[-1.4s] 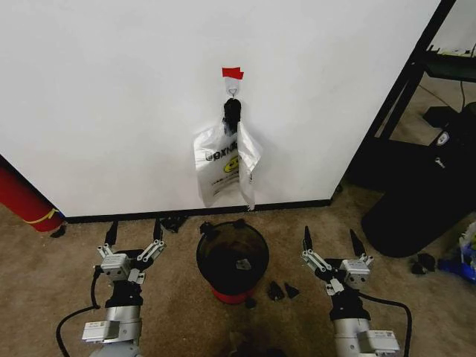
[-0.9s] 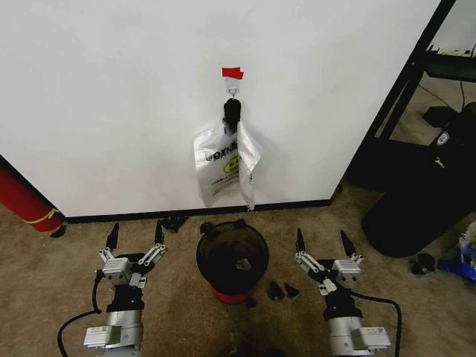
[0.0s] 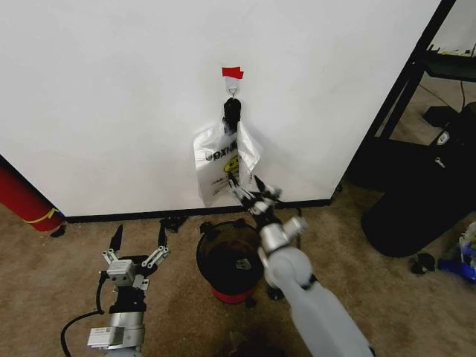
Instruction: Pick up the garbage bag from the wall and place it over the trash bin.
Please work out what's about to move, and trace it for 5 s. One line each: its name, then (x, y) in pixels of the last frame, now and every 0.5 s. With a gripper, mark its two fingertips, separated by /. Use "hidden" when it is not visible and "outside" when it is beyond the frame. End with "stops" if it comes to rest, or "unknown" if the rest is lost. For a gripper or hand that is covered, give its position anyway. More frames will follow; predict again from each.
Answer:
robot's left gripper: (122, 226)/(161, 224) (117, 227)/(156, 224) (120, 229)/(158, 226) (118, 229)/(157, 226) (118, 230)/(157, 226) (117, 230)/(155, 226) (119, 231)/(157, 227) (119, 232)/(157, 228) (121, 232)/(159, 228) (126, 231)/(163, 228) (132, 231)/(168, 228)
robot's right gripper: (251, 176)/(230, 172) (232, 152)/(212, 144) (238, 137)/(219, 126) (234, 126)/(216, 114) (231, 123)/(214, 112) (226, 119)/(217, 113) (227, 121)/(224, 119) (227, 121)/(226, 120) (233, 132)/(233, 132) (243, 162)/(243, 162) (254, 179)/(253, 179)

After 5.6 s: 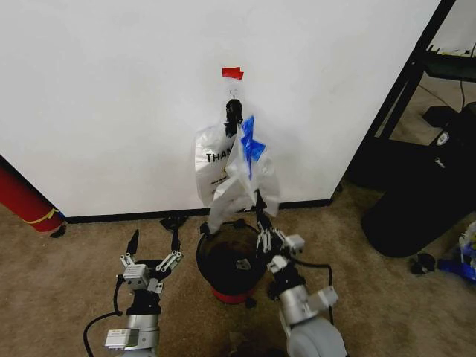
white plastic bag with blue handles: (247, 176) (259, 178) (272, 181) (275, 180) (264, 175) (259, 175) (260, 174) (261, 174) (262, 173) (259, 175) (254, 177)
robot's left gripper: (139, 231)/(174, 229) (142, 232)/(178, 230) (142, 232)/(177, 230) (146, 232)/(181, 231) (166, 220)/(202, 225) (209, 181)/(242, 187) (231, 168)/(262, 170) (241, 180)/(263, 180) (247, 175)/(255, 174) (245, 168)/(245, 168) (245, 175)/(245, 175)
robot's right gripper: (258, 214)/(258, 214) (269, 243)/(269, 243) (301, 252)/(301, 252) (319, 259)/(319, 259) (292, 211)/(292, 211) (287, 208)/(287, 208) (288, 206)/(288, 206) (291, 205)/(291, 205) (290, 207)/(290, 207) (293, 208)/(293, 209) (322, 210)/(307, 214)

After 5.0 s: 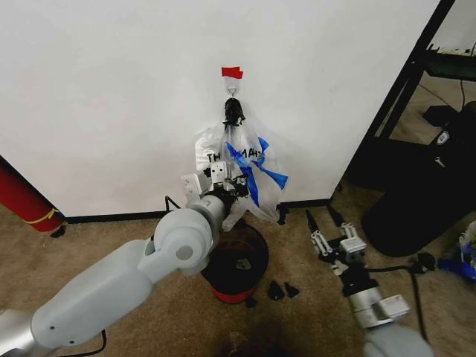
white plastic bag with blue handles: (254, 177) (255, 177) (256, 178) (255, 178) (254, 178) (252, 177) (249, 180) (247, 189) (245, 199) (242, 203) (238, 196)
robot's left gripper: (245, 175)/(245, 175) (248, 176)/(249, 176) (251, 178)/(251, 178) (249, 179)/(249, 179) (249, 178)/(249, 178) (241, 174)/(241, 174) (218, 185)/(218, 185) (199, 208)/(199, 208) (193, 227)/(193, 227) (186, 227)/(186, 227) (159, 180)/(159, 180)
robot's right gripper: (322, 210)/(307, 214) (326, 170)/(299, 194) (287, 154)/(269, 180) (278, 162)/(267, 179) (272, 167)/(271, 169) (279, 159)/(279, 159) (291, 172)/(291, 172) (291, 189)/(291, 189) (293, 211)/(292, 211) (291, 222)/(291, 223) (301, 177)/(301, 177)

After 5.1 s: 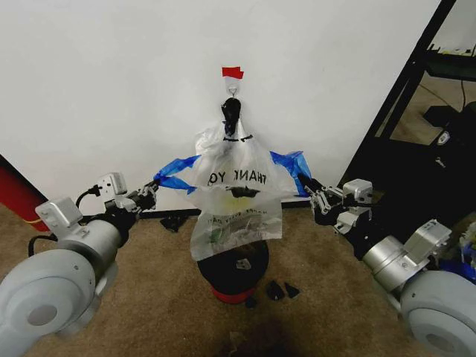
white plastic bag with blue handles: (237, 195) (239, 215) (232, 223) (229, 232) (237, 245) (236, 254) (239, 266) stops
robot's left gripper: (158, 180)/(158, 180) (177, 200)/(177, 200) (182, 200)/(182, 200) (195, 238)/(195, 238) (192, 256)/(192, 256) (176, 271)/(176, 271) (180, 292)/(180, 292) (180, 288)/(180, 288) (184, 294)/(184, 294) (184, 288)/(187, 287) (163, 287)/(184, 285)
robot's right gripper: (301, 178)/(300, 178) (281, 194)/(281, 194) (263, 204)/(263, 204) (272, 240)/(272, 240) (288, 257)/(288, 257) (294, 271)/(294, 271) (296, 279)/(296, 279) (291, 266)/(291, 266) (285, 261)/(285, 261) (291, 260)/(285, 260) (310, 259)/(290, 261)

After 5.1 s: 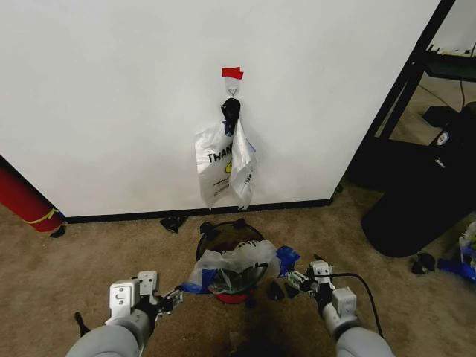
white plastic bag with blue handles: (238, 268) (238, 268) (238, 268) (239, 268) (239, 268) (239, 268) (239, 268) (239, 268) (240, 269) (245, 260) (239, 254)
black mesh trash bin with red base: (233, 262) (233, 262) (233, 262) (233, 262) (233, 262) (233, 262) (233, 262) (233, 262) (234, 262) (233, 257) (224, 254)
robot's left gripper: (152, 290)/(179, 287) (152, 298)/(186, 291) (159, 261)/(189, 253) (171, 236)/(201, 232) (186, 220)/(213, 222) (197, 214)/(220, 219) (208, 222)/(227, 234) (211, 221)/(224, 231) (219, 226)/(222, 228) (217, 232)/(217, 232) (195, 234)/(196, 234)
robot's right gripper: (313, 257)/(288, 261) (313, 255)/(286, 266) (310, 247)/(286, 265) (306, 254)/(289, 282) (317, 235)/(297, 263) (380, 229)/(348, 236) (390, 224)/(358, 230) (394, 227)/(361, 233) (389, 229)/(356, 235) (386, 226)/(353, 232) (379, 225)/(347, 228)

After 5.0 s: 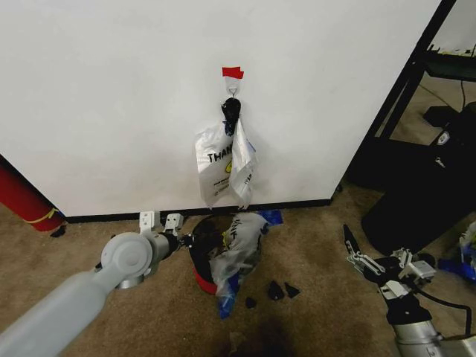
white plastic bag with blue handles: (239, 254) (239, 245) (239, 245) (237, 247) stops
robot's left gripper: (195, 234)/(196, 234) (192, 238)/(193, 238) (193, 247)/(194, 247) (183, 239)/(192, 237) (190, 207)/(217, 213) (238, 204)/(268, 222) (238, 209)/(260, 222) (239, 213)/(247, 218) (236, 215)/(236, 215) (228, 214)/(228, 214) (228, 212)/(228, 212)
robot's right gripper: (379, 225)/(347, 228) (369, 226)/(337, 229) (365, 226)/(333, 229) (363, 227)/(331, 230) (372, 228)/(338, 228) (374, 237)/(340, 234) (372, 236)/(339, 233) (368, 236)/(334, 234) (358, 234)/(326, 231) (309, 225)/(283, 227) (273, 219)/(247, 219)

